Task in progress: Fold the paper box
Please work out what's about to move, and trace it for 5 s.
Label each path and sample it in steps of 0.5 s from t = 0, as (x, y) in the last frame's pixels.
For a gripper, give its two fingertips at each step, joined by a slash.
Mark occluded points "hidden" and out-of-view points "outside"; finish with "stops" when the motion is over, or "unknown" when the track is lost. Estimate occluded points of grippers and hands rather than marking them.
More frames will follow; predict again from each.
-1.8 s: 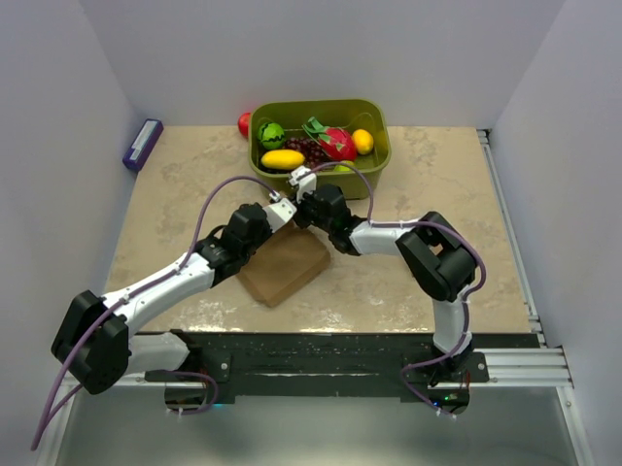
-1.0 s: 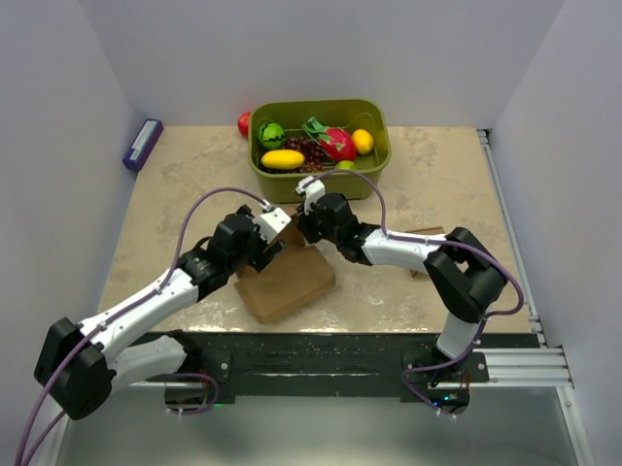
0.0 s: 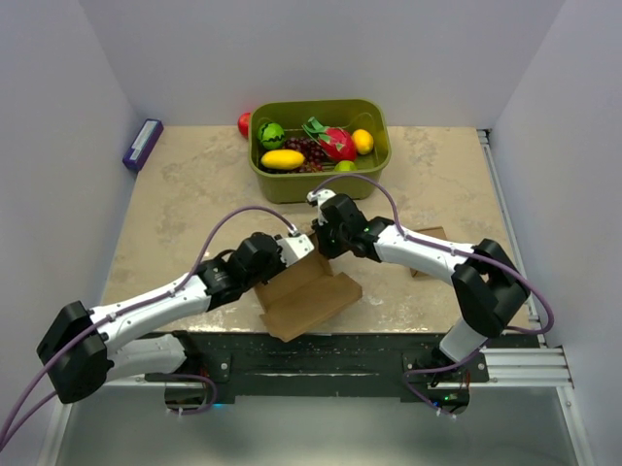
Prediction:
brown cardboard box with lid: (307, 290) (310, 293) (312, 294) (310, 291) (303, 278) (299, 264) (300, 271) (300, 278) stops
robot's left gripper: (274, 253)/(278, 259) (276, 258)/(276, 258) (276, 258)/(276, 258) (275, 261)/(275, 261) (270, 260)/(270, 260) (272, 259)/(272, 259) (280, 273)/(289, 277) (285, 275)/(297, 281) (286, 259)/(302, 270) (289, 266)/(306, 277) (267, 221)/(290, 235)
robot's right gripper: (321, 250)/(322, 249) (324, 252)/(326, 251) (325, 248)/(327, 247) (322, 249)/(326, 247) (326, 224)/(356, 218) (351, 236)/(382, 233) (333, 259)/(360, 257) (309, 238)/(336, 235) (326, 219)/(355, 213) (314, 260)/(339, 247) (309, 256)/(320, 249)

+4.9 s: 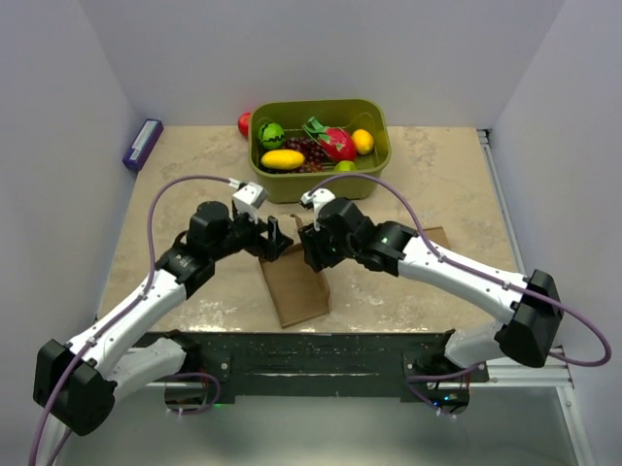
brown cardboard box with lid: (296, 279) (299, 278) (299, 273) (298, 278) (299, 272) (299, 266) (298, 260) (298, 259) (303, 248) (308, 235) (314, 224)
robot's left gripper: (270, 227)/(292, 240) (253, 216)/(276, 236) (246, 214)/(269, 235) (260, 225)/(271, 240) (271, 237)/(271, 237) (263, 233)/(263, 233) (262, 231)/(262, 231) (262, 231)/(262, 231) (265, 225)/(265, 225) (273, 203)/(273, 203) (277, 198)/(279, 199)
robot's right gripper: (307, 259)/(322, 249) (314, 243)/(314, 243) (312, 237)/(312, 237) (311, 241)/(311, 241) (312, 243)/(312, 243) (327, 235)/(349, 217) (335, 230)/(358, 215) (333, 229)/(343, 222) (341, 222)/(341, 222) (349, 209)/(349, 209) (351, 197)/(351, 197)

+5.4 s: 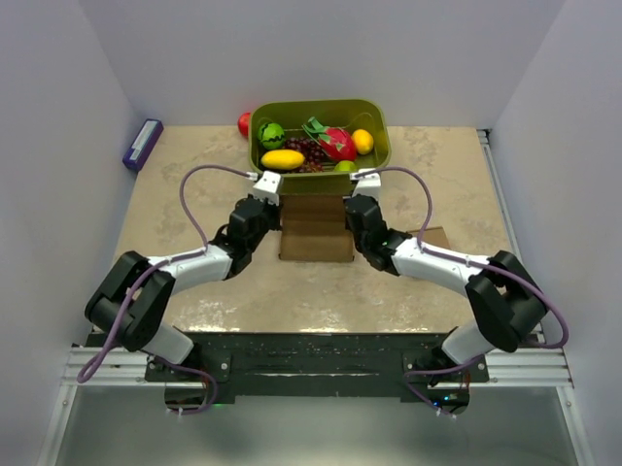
brown cardboard box with lid: (316, 228) (316, 230) (316, 230) (316, 231) (321, 235) (325, 236) (329, 236) stops
robot's left gripper: (282, 202)/(282, 202) (286, 202)/(287, 202) (287, 208)/(287, 208) (287, 219)/(288, 219) (285, 251)/(296, 255) (274, 252)/(293, 262) (297, 210)/(313, 218) (313, 231)/(323, 236) (313, 245)/(321, 250) (312, 249)/(320, 253) (303, 231)/(321, 241)
robot's right gripper: (354, 205)/(354, 205) (355, 210)/(355, 210) (354, 211)/(354, 211) (353, 226)/(355, 226) (344, 244)/(367, 245) (350, 258)/(377, 255) (332, 217)/(351, 214) (330, 236)/(346, 234) (331, 246)/(346, 244) (328, 247)/(345, 245) (329, 234)/(353, 232)

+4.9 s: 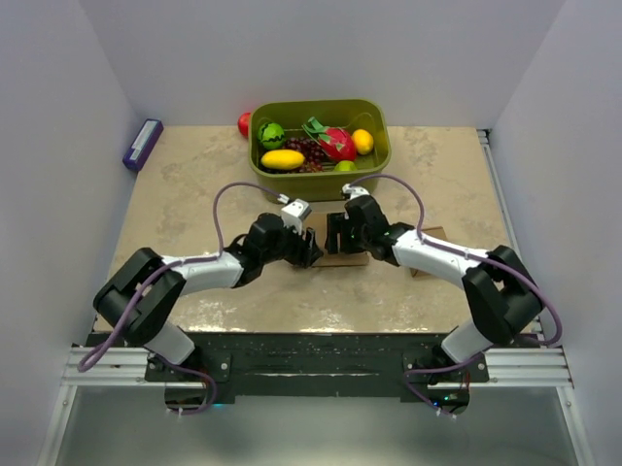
brown cardboard box with lid: (329, 240) (329, 240) (329, 240) (332, 237) (364, 224) (357, 218) (331, 228) (319, 233) (315, 232) (311, 233) (309, 234)
robot's left gripper: (307, 243)/(322, 251) (275, 229)/(296, 236) (270, 239)/(291, 245) (264, 238)/(285, 243) (259, 235)/(281, 239) (269, 237)/(289, 239) (296, 223)/(315, 230) (292, 218)/(312, 224) (276, 224)/(297, 226) (267, 224)/(288, 226) (260, 225)/(281, 225)
robot's right gripper: (327, 245)/(349, 242) (348, 223)/(371, 224) (358, 235)/(366, 237) (359, 234)/(359, 234) (361, 233)/(361, 233) (366, 239)/(366, 239) (367, 240)/(371, 241) (360, 235)/(373, 242) (344, 231)/(356, 237) (345, 232)/(346, 233) (346, 231)/(347, 232)

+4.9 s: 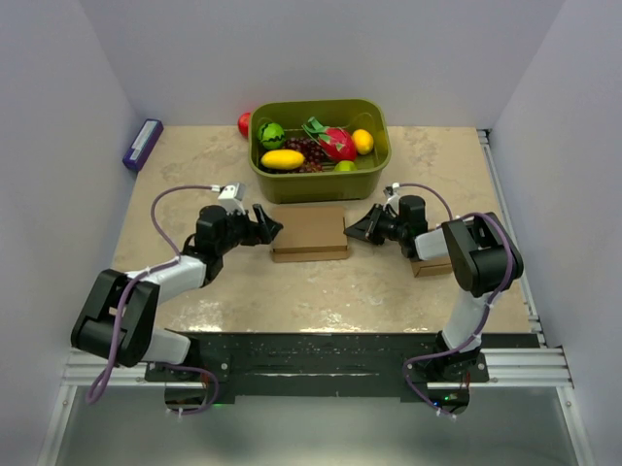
brown cardboard box with lid: (309, 234) (311, 231) (314, 226) (321, 220) (327, 221) (332, 231) hidden hidden (315, 228) (311, 226) (310, 231)
robot's left gripper: (259, 224)/(281, 224) (265, 230)/(285, 229) (277, 229)/(292, 228) (292, 221)/(299, 222) (302, 212)/(312, 218) (314, 229)/(323, 238) (320, 244)/(326, 254) (326, 250)/(337, 279) (258, 204)/(287, 236) (283, 228)/(299, 265) (295, 232)/(306, 268)
robot's right gripper: (346, 231)/(347, 232) (349, 231)/(350, 232) (350, 231)/(350, 232) (355, 231)/(367, 237) (347, 221)/(363, 226) (326, 220)/(340, 230) (327, 231)/(339, 241) (331, 241)/(337, 246) (335, 221)/(337, 227) (343, 220)/(343, 228) (345, 223)/(344, 231)

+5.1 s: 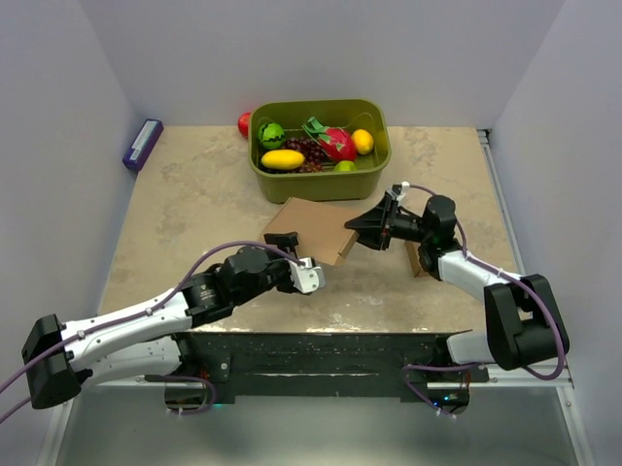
brown cardboard box with lid: (310, 232) (312, 236) (323, 243) (321, 262) (311, 278) stops
robot's left gripper: (297, 234)/(305, 264) (301, 236)/(305, 252) (306, 243)/(309, 256) (311, 263)/(311, 276) (313, 274)/(313, 291) (317, 259)/(317, 290) (311, 215)/(320, 249) (253, 239)/(279, 258) (249, 259)/(274, 273) (257, 257)/(277, 269) (260, 258)/(278, 268)
robot's right gripper: (345, 225)/(345, 233) (346, 229)/(346, 238) (349, 224)/(351, 240) (368, 219)/(384, 229) (375, 226)/(393, 234) (377, 228)/(396, 235) (383, 228)/(399, 230) (367, 246)/(380, 244) (357, 264)/(367, 262) (356, 268)/(364, 266) (356, 268)/(360, 267)

